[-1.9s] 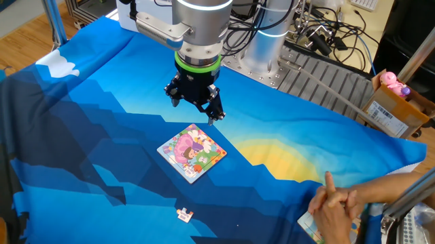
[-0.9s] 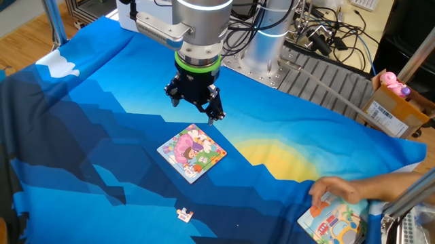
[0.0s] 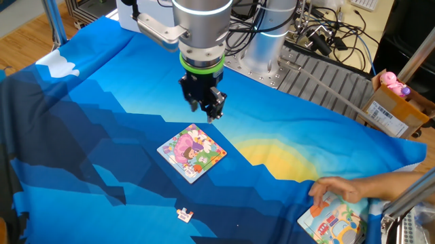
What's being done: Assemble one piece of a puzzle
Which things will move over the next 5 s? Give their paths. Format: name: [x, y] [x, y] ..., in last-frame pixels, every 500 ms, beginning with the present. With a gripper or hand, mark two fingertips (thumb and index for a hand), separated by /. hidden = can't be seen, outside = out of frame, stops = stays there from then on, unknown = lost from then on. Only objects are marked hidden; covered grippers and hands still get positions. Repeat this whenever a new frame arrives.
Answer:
hand on the right: [330, 192]/[316, 207] [338, 196]/[317, 207] [336, 197]/[316, 207] stops
gripper: [212, 121]/[193, 108] [213, 116]/[209, 112] [219, 111]/[219, 111] [226, 106]/[226, 106] [231, 103]/[231, 103] [232, 103]/[232, 103] [233, 101]/[233, 101] [231, 104]/[231, 104] [217, 130]/[217, 130] [197, 146]/[197, 146] [197, 149]/[197, 149]

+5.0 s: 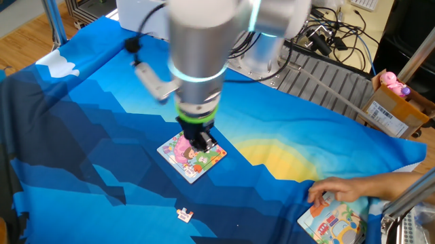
gripper: [196, 151]/[196, 151] [196, 151]/[196, 151] [196, 151]/[196, 151] [197, 150]/[197, 150] [196, 151]/[196, 151] [198, 154]/[194, 149] [191, 171]/[184, 161] [187, 177]/[179, 166] [190, 176]/[179, 163] [192, 178]/[174, 164] [193, 176]/[174, 165]

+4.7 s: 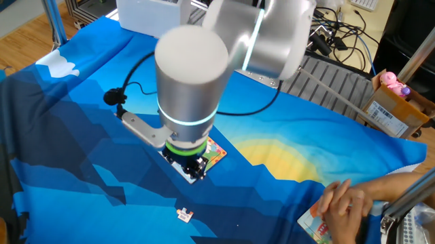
gripper: [192, 176]/[175, 164] [193, 178]/[175, 166] [197, 187]/[180, 173] [202, 197]/[184, 183] [203, 208]/[186, 194] [202, 215]/[185, 201] stops

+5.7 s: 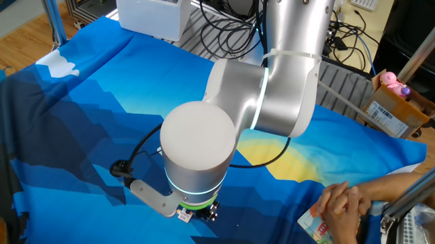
gripper: [202, 214]/[187, 204] [211, 214]/[193, 203] [202, 214]/[189, 207] [203, 217]/[183, 207] [202, 217]/[185, 208] [200, 216]/[183, 207] [201, 216]/[182, 206] [201, 215]/[182, 206] [197, 214]/[184, 207] stops

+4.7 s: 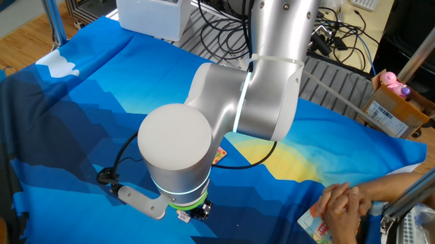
small white puzzle piece: [184, 215] [184, 214] [184, 213] [184, 208] [180, 188] [176, 173] [181, 169] [182, 171] [181, 166] [183, 171] [184, 169]
gripper: [197, 214]/[184, 207] [196, 213]/[184, 207] [194, 212]/[186, 208] [194, 205]/[186, 200] [191, 184]/[182, 179] [185, 172]/[177, 168] [190, 169]/[182, 164] [191, 171]/[183, 166] [191, 169]/[184, 164] [191, 169]/[185, 163] [194, 170]/[188, 164]

